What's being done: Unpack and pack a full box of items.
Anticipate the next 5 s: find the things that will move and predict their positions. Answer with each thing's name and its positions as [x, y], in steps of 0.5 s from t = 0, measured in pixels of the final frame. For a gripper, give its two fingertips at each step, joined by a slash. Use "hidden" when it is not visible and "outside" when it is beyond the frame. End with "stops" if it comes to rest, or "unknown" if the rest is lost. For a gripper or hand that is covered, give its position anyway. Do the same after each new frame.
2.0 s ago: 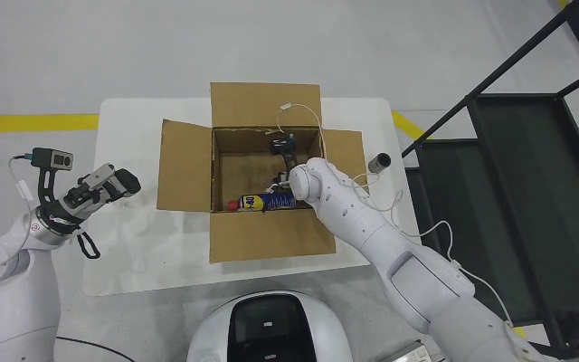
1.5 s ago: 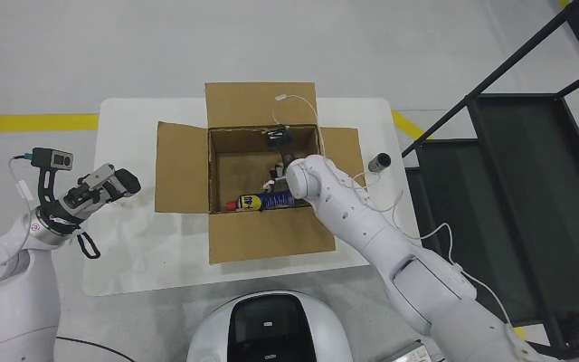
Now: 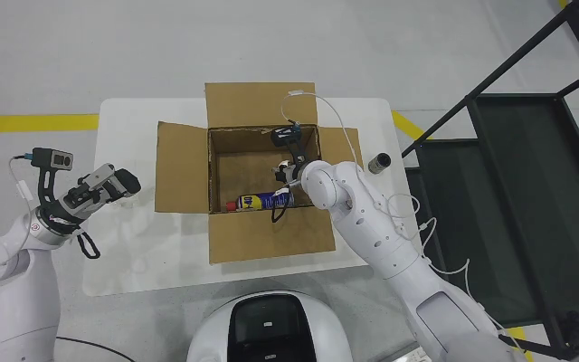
small silver metal flange: [283, 168] [307, 167] [340, 176] [376, 195] stops
robot's right gripper: [271, 170]/[287, 165] [273, 167]/[288, 162] [346, 170]/[363, 168] [364, 192]/[378, 194] [367, 190]/[380, 194] [365, 190]/[381, 195] [378, 168]/[417, 185] [323, 151]/[368, 140] [289, 165]/[326, 135] [278, 186]/[296, 141] [271, 196]/[277, 151]

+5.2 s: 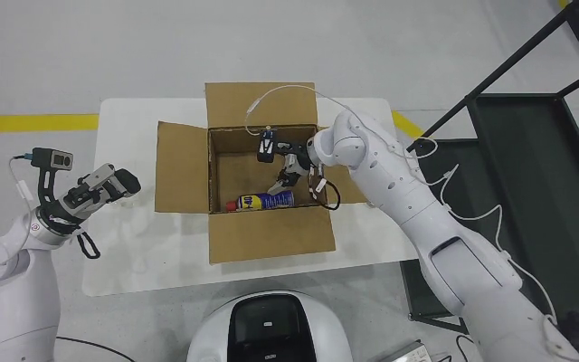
blue WD-40 spray can: [262, 201] [262, 201] [262, 203] [262, 203] [262, 193] [261, 188] [261, 191] [262, 192] [263, 185] [264, 178] [266, 168]
robot's right gripper: [271, 196]/[277, 151] [270, 209]/[274, 165] [266, 218]/[269, 176] [263, 220]/[267, 181] [261, 203]/[262, 188] [261, 176]/[262, 173] [257, 189]/[260, 175] [256, 210]/[264, 168] [263, 213]/[273, 172] [267, 201]/[274, 179] [270, 180]/[276, 164]

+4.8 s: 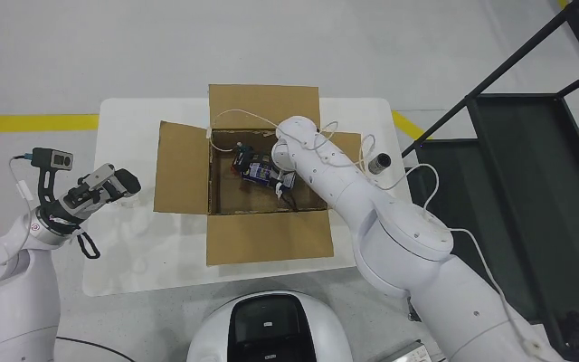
blue WD-40 spray can: [265, 174] [269, 171] [268, 174] [266, 174] [264, 170] [264, 171] [266, 176] [267, 182] [269, 179] [271, 167] [276, 168]
robot's right gripper: [269, 188]/[275, 171] [273, 179]/[279, 163] [272, 190]/[279, 174] [262, 202]/[280, 165] [265, 193]/[274, 175] [270, 176]/[276, 162] [282, 181]/[289, 168] [269, 196]/[291, 162] [269, 194]/[285, 170] [272, 178]/[280, 164] [273, 182]/[288, 158]

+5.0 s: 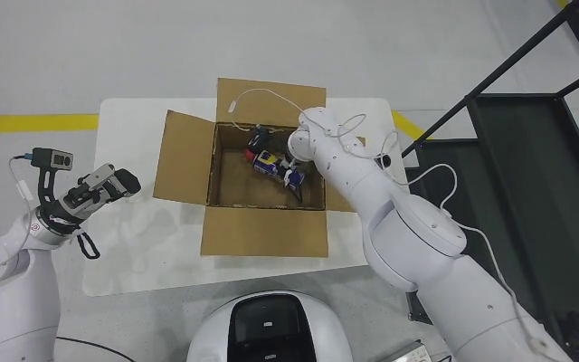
blue WD-40 spray can: [276, 168] [267, 185] [262, 190] [262, 190] [262, 190] [262, 190] [262, 190] [262, 190] [262, 188] [262, 179] [265, 169]
robot's left gripper: [139, 174]/[108, 168] [139, 174]/[108, 168] [139, 174]/[108, 168] [139, 174]/[108, 168] [139, 174]/[108, 168] [139, 174]/[108, 168] [139, 174]/[108, 168] [139, 174]/[108, 168] [135, 172]/[104, 165] [59, 158]/[13, 145] [56, 158]/[9, 145]
robot's right gripper: [273, 182]/[288, 158] [263, 177]/[281, 143] [261, 176]/[278, 141] [261, 176]/[278, 141] [252, 180]/[268, 144] [247, 198]/[267, 162] [247, 208]/[268, 173] [247, 208]/[268, 175] [253, 198]/[263, 183] [254, 189]/[264, 175] [256, 167]/[263, 152]

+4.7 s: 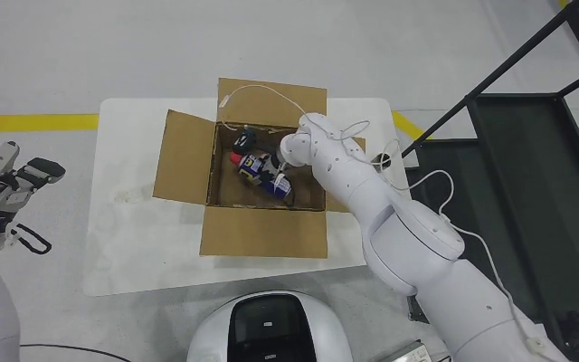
blue WD-40 spray can: [262, 176] [267, 164] [271, 155] [271, 154] [271, 154] [274, 149] [356, 153] [365, 164] [368, 168] [396, 193] [411, 209]
robot's right gripper: [252, 184]/[261, 169] [257, 158]/[263, 143] [266, 165]/[270, 147] [266, 165]/[270, 147] [266, 165]/[270, 147] [268, 161]/[272, 141] [347, 165]/[355, 144] [359, 181]/[368, 160] [359, 181]/[368, 160] [391, 199]/[401, 180] [402, 218]/[415, 203]

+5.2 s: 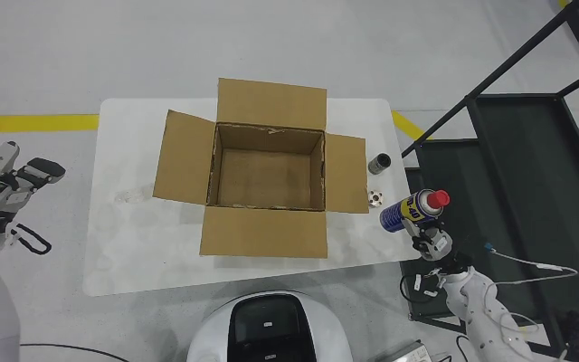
blue WD-40 spray can: [413, 211] [407, 218] [402, 216] [399, 214] [398, 214] [398, 214] [397, 214] [403, 212] [395, 198] [379, 189] [367, 182]
robot's right gripper: [402, 218]/[415, 203] [398, 219]/[414, 209] [391, 216]/[409, 210] [386, 215]/[403, 208] [381, 228]/[415, 212] [382, 233]/[417, 217] [375, 223]/[411, 210] [386, 214]/[401, 207] [384, 202]/[403, 189] [353, 196]/[372, 180] [353, 196]/[372, 180]

